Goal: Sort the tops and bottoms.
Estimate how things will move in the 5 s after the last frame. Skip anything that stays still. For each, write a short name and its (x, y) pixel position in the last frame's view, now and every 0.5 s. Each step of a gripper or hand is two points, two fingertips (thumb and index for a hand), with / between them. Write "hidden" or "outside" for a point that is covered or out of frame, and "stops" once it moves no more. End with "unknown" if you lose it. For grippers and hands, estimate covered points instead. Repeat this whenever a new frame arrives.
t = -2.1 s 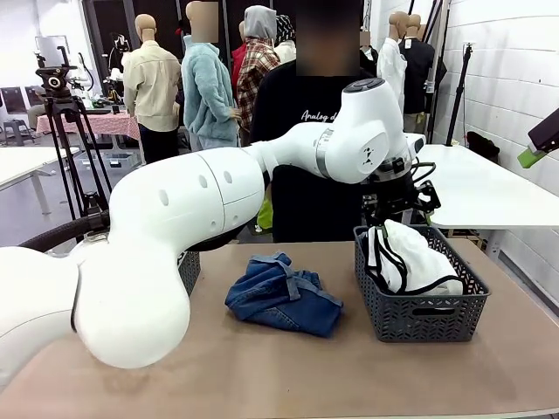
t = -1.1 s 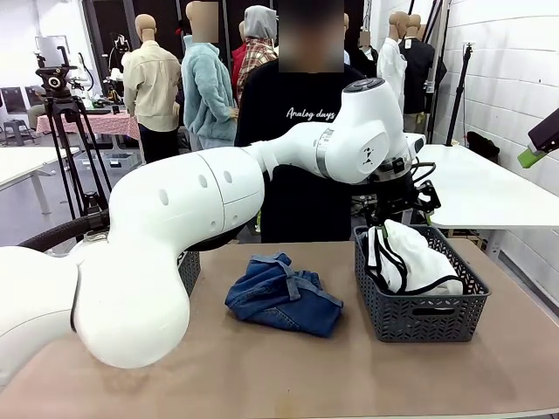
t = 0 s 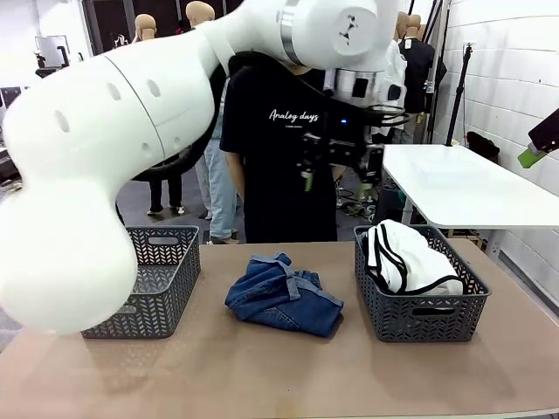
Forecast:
robot's left gripper: (360, 199)/(314, 190) (318, 214)/(269, 201) (320, 216)/(271, 203) (303, 206)/(253, 195) (266, 218)/(214, 212) (184, 239)/(128, 238) (186, 242)/(131, 240) (172, 229)/(137, 213) (118, 212)/(92, 196) stops
robot's right gripper: outside/(524, 163) outside/(524, 163) outside/(524, 163) outside/(524, 163) outside/(524, 163) outside/(524, 163) outside/(524, 163) outside/(524, 163) outside/(524, 163) outside/(523, 162) (437, 157)/(410, 157)

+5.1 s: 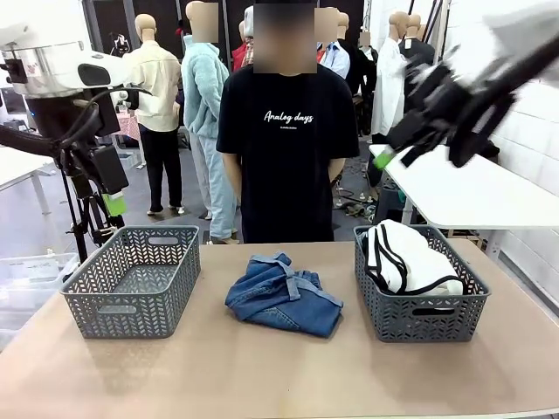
blue denim shorts: (284, 297) (284, 297) (284, 297) (284, 297) (284, 297) (284, 297) (284, 297) (284, 299) (287, 279) (290, 260) (289, 245)
robot's right gripper: (407, 164)/(383, 163) (354, 197)/(334, 197) (350, 200)/(330, 200) (325, 217)/(302, 219) (291, 255)/(267, 261) (293, 258)/(269, 264) (286, 271)/(261, 277) (282, 281)/(267, 284) (276, 281)/(272, 281) (275, 252)/(271, 252) (284, 174)/(279, 175)

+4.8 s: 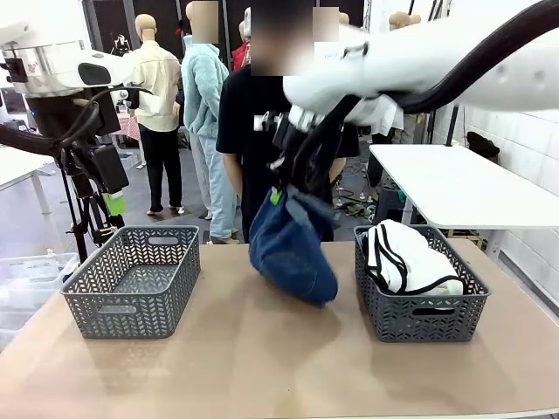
blue denim shorts: (292, 249) (286, 240) (280, 232) (273, 223) (280, 221) (280, 222) (279, 223) (283, 213) (288, 196) (302, 181) (354, 170)
human hand on the right: outside outside outside outside (396, 218)/(404, 223) (415, 170)/(421, 180) (421, 148)/(426, 165) (415, 155)/(420, 175) (412, 157)/(417, 176) (410, 158)/(415, 177) outside
robot's right gripper: (279, 202)/(275, 203) (287, 148)/(283, 149) (287, 143)/(282, 144) (287, 142)/(282, 144) (287, 142)/(282, 144) (287, 142)/(282, 144) (287, 142)/(282, 144) (287, 142)/(282, 144) (287, 142)/(282, 144) (323, 79)/(318, 80) (409, 62)/(404, 63)

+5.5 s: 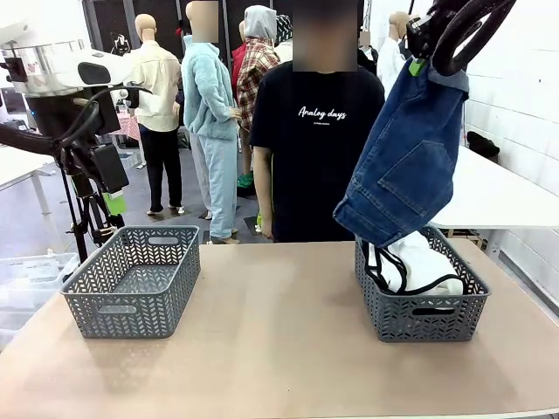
blue denim shorts: (405, 160) (435, 210) (438, 243) (438, 249) (436, 249) stops
robot's right gripper: (420, 73)/(414, 74) (457, 133)/(452, 134) (417, 205)/(412, 205) (416, 212)/(411, 212) (393, 240)/(388, 240) (390, 244)/(385, 244) (403, 227)/(382, 228) (415, 214)/(381, 216) (419, 205)/(384, 207) stops

